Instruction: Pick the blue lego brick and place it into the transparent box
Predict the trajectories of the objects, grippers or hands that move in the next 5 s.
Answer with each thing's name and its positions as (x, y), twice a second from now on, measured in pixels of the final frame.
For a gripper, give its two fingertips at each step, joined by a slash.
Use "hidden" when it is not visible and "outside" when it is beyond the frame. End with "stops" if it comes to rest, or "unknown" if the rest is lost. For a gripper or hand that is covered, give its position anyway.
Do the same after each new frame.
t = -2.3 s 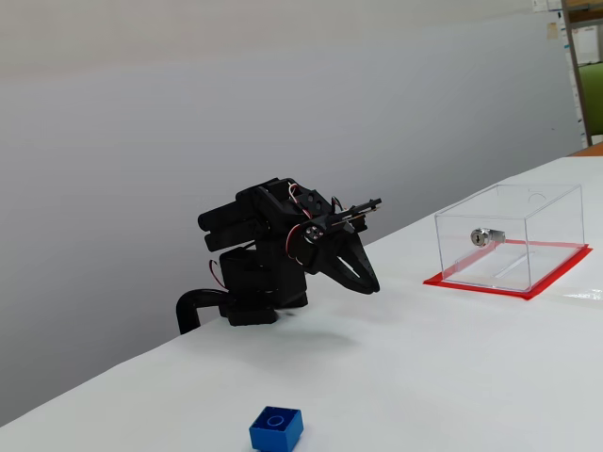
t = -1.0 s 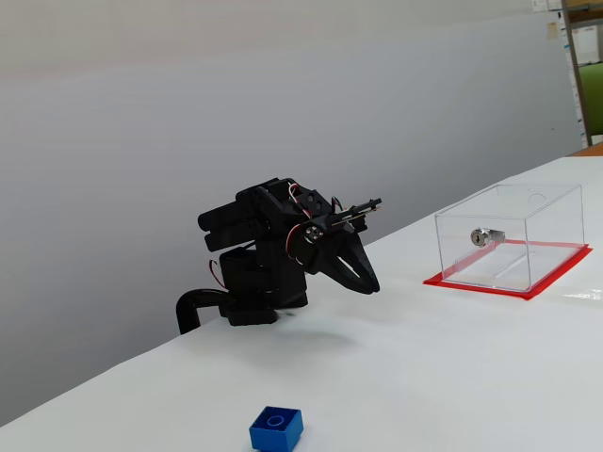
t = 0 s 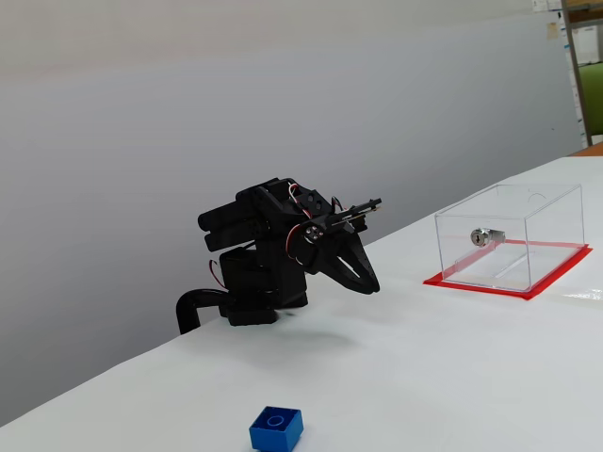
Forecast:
black robot gripper: (371, 292)/(378, 289) (371, 292)/(378, 289) (371, 292)/(378, 289) (371, 292)/(378, 289) (371, 292)/(378, 289) (371, 292)/(378, 289) (373, 291)/(380, 288) (376, 278)/(383, 275) (370, 249)/(378, 247) (333, 255)/(342, 254) (279, 291)/(312, 285)

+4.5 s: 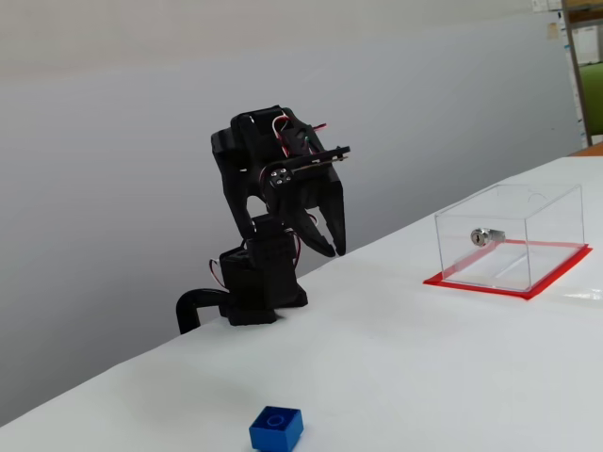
blue lego brick: (276, 430) (276, 430) (276, 430) (276, 430) (276, 430) (276, 430) (276, 430) (285, 430) (298, 374) (321, 312) (390, 228)
black robot gripper: (333, 255)/(342, 254) (279, 291)/(312, 285) (237, 333)/(289, 323) (218, 361)/(293, 350) (227, 394)/(300, 383) (234, 418)/(306, 411) (240, 438)/(312, 432) (264, 440)/(313, 434) (277, 388)/(326, 376) (302, 330)/(348, 312) (377, 247)/(408, 227)

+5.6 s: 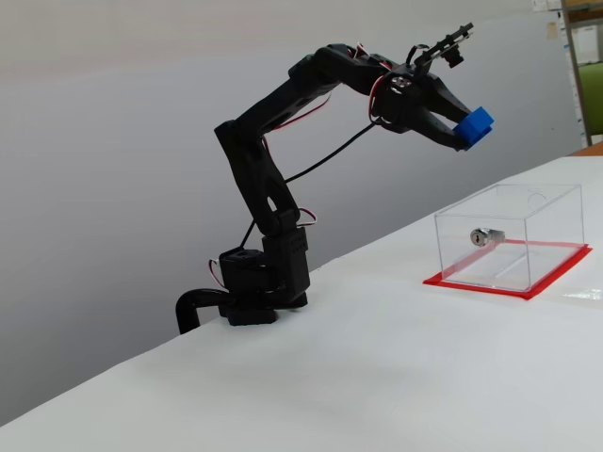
blue lego brick: (473, 128) (496, 130) (505, 155) (503, 160) (500, 226) (499, 252) stops
black robot gripper: (466, 147)/(481, 124) (497, 139)/(497, 131) (511, 164)/(507, 156) (511, 169)/(505, 160) (513, 169)/(503, 162) (513, 162)/(503, 156) (502, 152)/(496, 148) (460, 151)/(460, 148) (423, 160)/(428, 157) (407, 207)/(413, 204) (392, 253)/(398, 251)

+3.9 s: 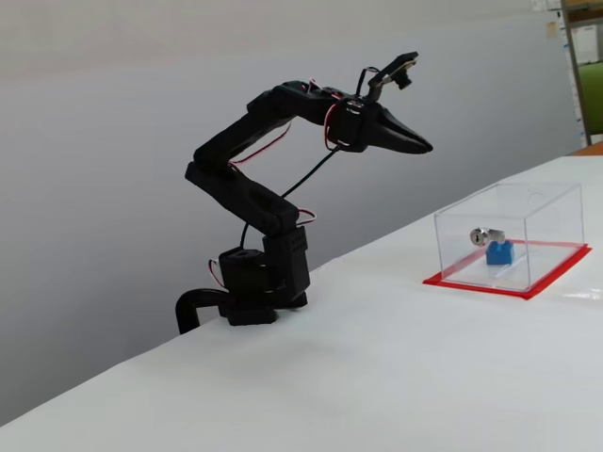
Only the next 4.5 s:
black robot gripper: (426, 151)/(432, 148) (410, 197)/(416, 195) (395, 244)/(401, 241) (382, 282)/(389, 279) (380, 286)/(386, 283) stops

